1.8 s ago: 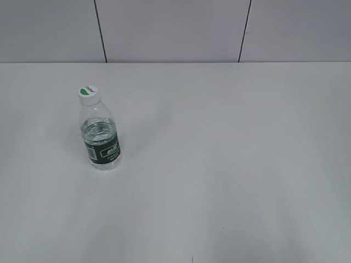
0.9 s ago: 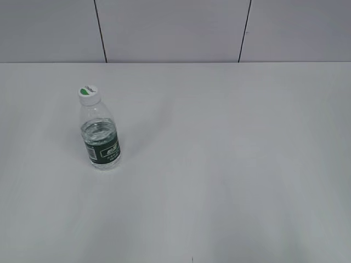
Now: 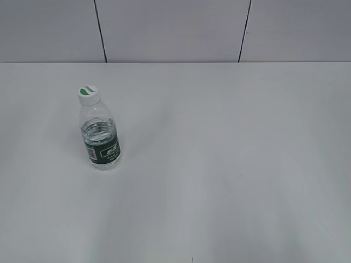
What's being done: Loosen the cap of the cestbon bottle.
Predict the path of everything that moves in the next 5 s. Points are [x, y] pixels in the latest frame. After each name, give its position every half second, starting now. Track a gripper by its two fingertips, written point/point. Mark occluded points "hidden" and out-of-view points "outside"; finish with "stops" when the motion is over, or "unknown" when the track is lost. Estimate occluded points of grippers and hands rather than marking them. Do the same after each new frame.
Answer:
robot's left gripper: outside outside outside/[2, 38] outside [3, 74]/[18, 79] [8, 81]/[22, 88] [43, 99]/[46, 108] [64, 121]/[65, 131] [64, 122]/[65, 132] [66, 121]/[66, 133] [67, 129]/[67, 141]

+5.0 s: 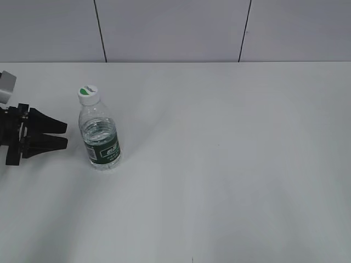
clear water bottle with green label: [99, 131] [99, 131] [99, 131] [99, 131] [99, 131] [99, 131] [99, 131] [100, 131] [101, 130] [108, 127] [135, 114]
white and green bottle cap: [89, 95] [89, 95] [89, 95] [89, 95] [89, 95] [89, 95] [89, 95] [90, 94] [92, 94] [100, 90] [127, 77]
robot's left gripper: [67, 129]/[67, 141] [72, 129]/[72, 144] [79, 129]/[77, 152] [94, 134]/[90, 158] [107, 133]/[103, 159] [109, 132]/[107, 156] [118, 133]/[116, 156] [120, 135]/[119, 156] [120, 137]/[120, 152] [120, 136]/[120, 151] [142, 125]/[145, 139]

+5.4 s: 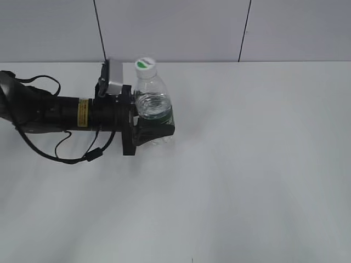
clear water bottle with green label: [155, 105] [179, 95] [185, 104] [188, 116] [190, 125] [190, 127] [190, 129] stops
white and green bottle cap: [146, 67] [175, 59] [182, 67] [187, 79] [190, 88] [191, 90] [191, 92] stops
robot's left gripper: [174, 110]/[177, 125] [196, 97]/[201, 112] [200, 110]/[206, 124] [204, 123]/[209, 136] [205, 134]/[209, 149] [206, 135]/[209, 150] [206, 137]/[208, 153] stops
robot's right gripper: outside outside outside outside outside outside outside outside outside outside [331, 66]/outside

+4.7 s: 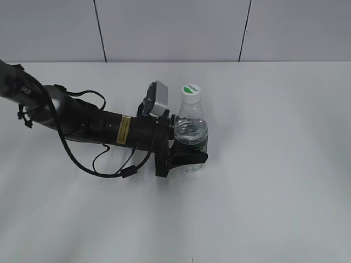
robot's right gripper: outside [293, 59]/[317, 68] [217, 58]/[239, 64] [188, 73]/[210, 79] [185, 81]/[207, 86] [183, 87]/[204, 91] [184, 89]/[206, 92] [178, 92]/[200, 94] [181, 89]/[202, 91] [179, 98]/[200, 99] [178, 89]/[200, 91]

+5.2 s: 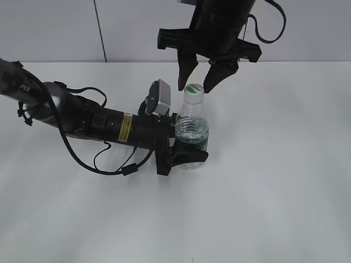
robot's right gripper: [178, 88]/[200, 90] [177, 90]/[198, 92] [179, 91]/[197, 91] [178, 92]/[194, 91] [180, 94]/[193, 89] [182, 96]/[189, 86] [185, 97]/[186, 85] [188, 97]/[186, 85] [189, 98]/[185, 84] [190, 99]/[186, 82] [188, 95]/[191, 77]

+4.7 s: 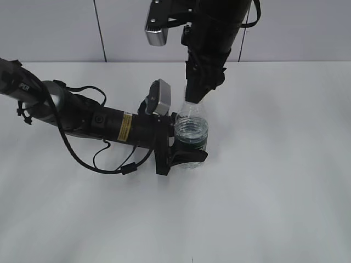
robot's right gripper: [190, 100]/[188, 81] [184, 89]/[190, 72] [180, 79]/[202, 74] [172, 77]/[198, 79] [177, 80]/[202, 82] [178, 85]/[204, 87] [176, 90]/[201, 92] [177, 90]/[201, 92] [181, 90]/[198, 92] [183, 93]/[197, 89] [186, 96]/[193, 86]

